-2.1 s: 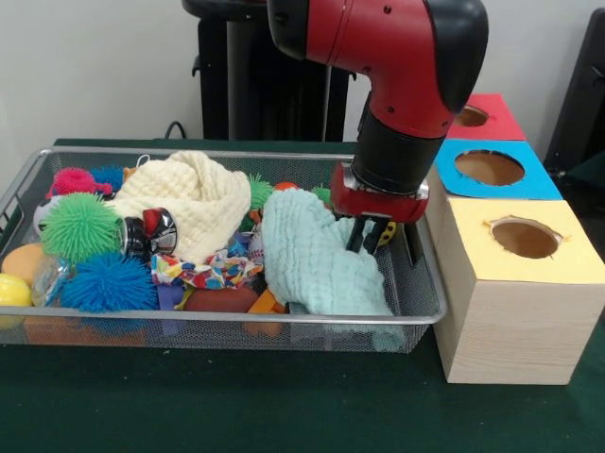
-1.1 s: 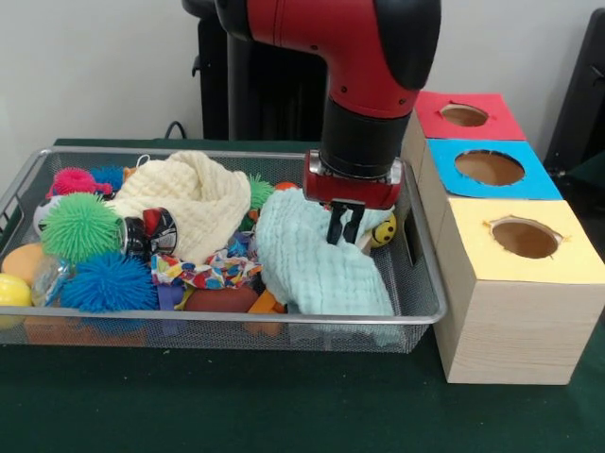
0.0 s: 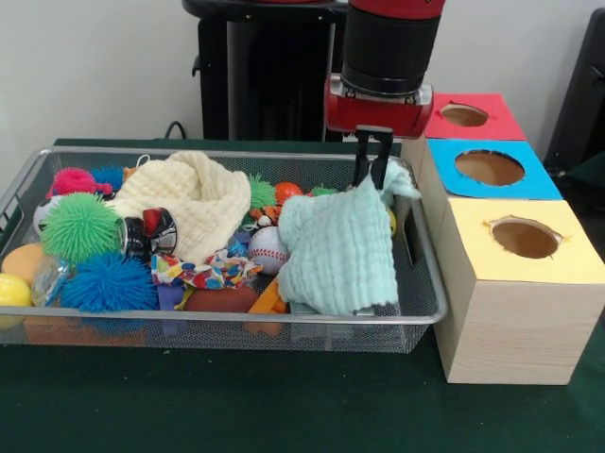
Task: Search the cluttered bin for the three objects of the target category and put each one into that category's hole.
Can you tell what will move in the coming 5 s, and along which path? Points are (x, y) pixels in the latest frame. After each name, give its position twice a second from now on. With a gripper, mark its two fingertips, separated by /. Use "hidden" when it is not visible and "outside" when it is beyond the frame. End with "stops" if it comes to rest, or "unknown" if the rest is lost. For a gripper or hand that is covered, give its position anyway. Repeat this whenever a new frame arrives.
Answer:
mint green cloth: (342, 243) (364, 232) (405, 210) (448, 174) (492, 167) (505, 180) (500, 203) (497, 211) (487, 214) (477, 236) (474, 242)
gripper: (359, 191)/(359, 191) (384, 166)/(384, 166) (434, 141)/(434, 141) (489, 116)/(489, 116) (556, 105)/(556, 105) (570, 136)/(570, 136) (571, 199)/(571, 199) (547, 227)/(547, 227) (522, 212)/(522, 212) (520, 225)/(520, 225) (499, 248)/(499, 248)

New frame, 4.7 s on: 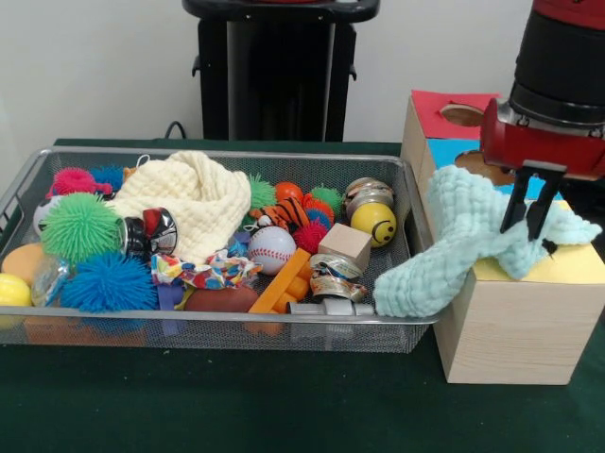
gripper: (511, 235)/(511, 235) (499, 245)/(499, 245) (516, 229)/(516, 229) (539, 244)/(539, 244) (538, 251)/(538, 251) (537, 249)/(537, 249) (524, 250)/(524, 250) (509, 263)/(509, 263) (504, 292)/(504, 292) stops

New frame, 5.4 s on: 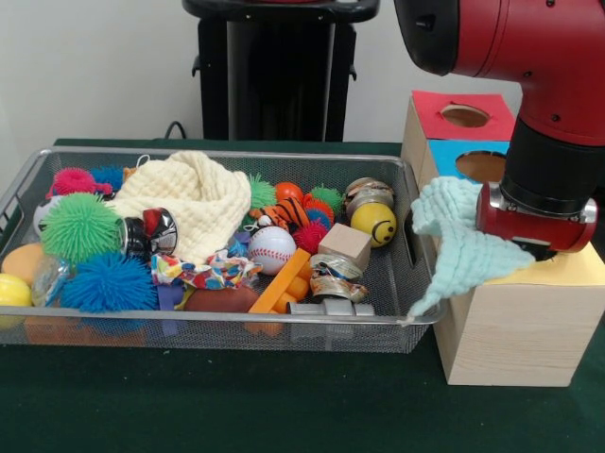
mint green cloth: (482, 237) (482, 237) (482, 237) (482, 237) (486, 240) (490, 244) stops
gripper: (504, 293)/(504, 293) (504, 293)/(504, 293) (504, 293)/(504, 293) (504, 293)/(504, 293) (515, 299)/(492, 295) (515, 299)/(492, 295) (516, 296)/(492, 293) (518, 292)/(494, 289) (521, 286)/(491, 282) (523, 282)/(493, 278) (530, 264)/(498, 260)

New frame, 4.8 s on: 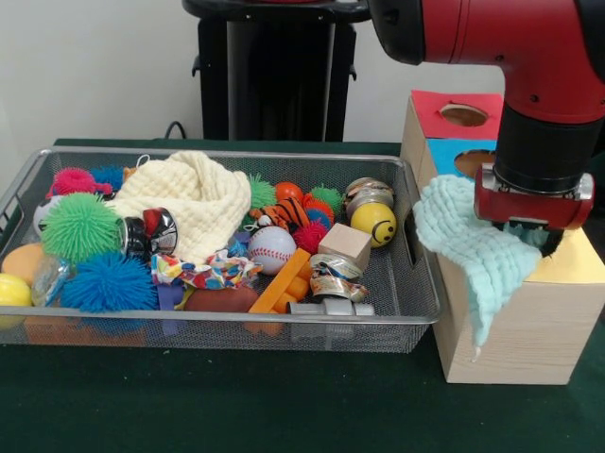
mint green cloth: (492, 242) (494, 242) (494, 242) (495, 241) (495, 237) (495, 230) stops
gripper: (525, 276)/(494, 272) (533, 257)/(500, 253) (534, 252)/(500, 249) (534, 252)/(499, 249) (536, 243)/(501, 239) (537, 233)/(502, 230) stops

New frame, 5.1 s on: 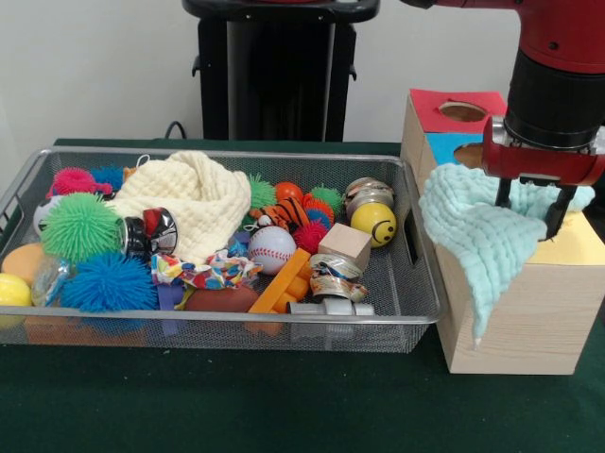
mint green cloth: (494, 227) (494, 227) (493, 228) (495, 241) stops
gripper: (534, 232)/(499, 228) (535, 232)/(499, 228) (534, 233)/(499, 229) (526, 220)/(526, 220) (563, 189)/(563, 189) (573, 177)/(573, 177) (569, 178)/(569, 178) (527, 169)/(527, 169) (468, 176)/(468, 176) (408, 182)/(408, 182) (365, 185)/(365, 185)

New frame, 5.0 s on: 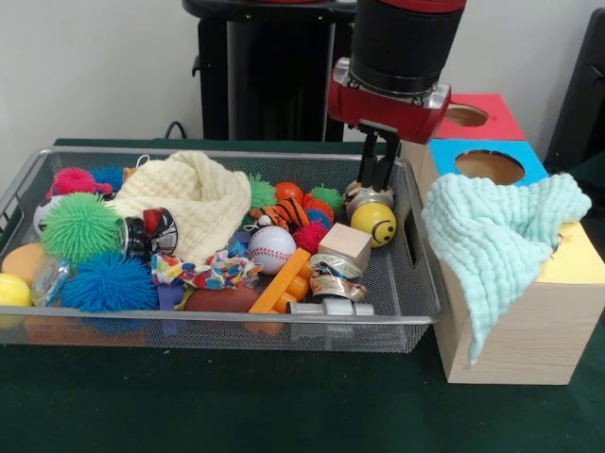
gripper: (365, 185)/(365, 185) (364, 187)/(364, 187) (380, 188)/(380, 188) (403, 200)/(403, 200) (420, 219)/(420, 219) (450, 235)/(409, 226) (483, 227)/(441, 220) (514, 225)/(470, 219) (511, 259)/(468, 253) stops

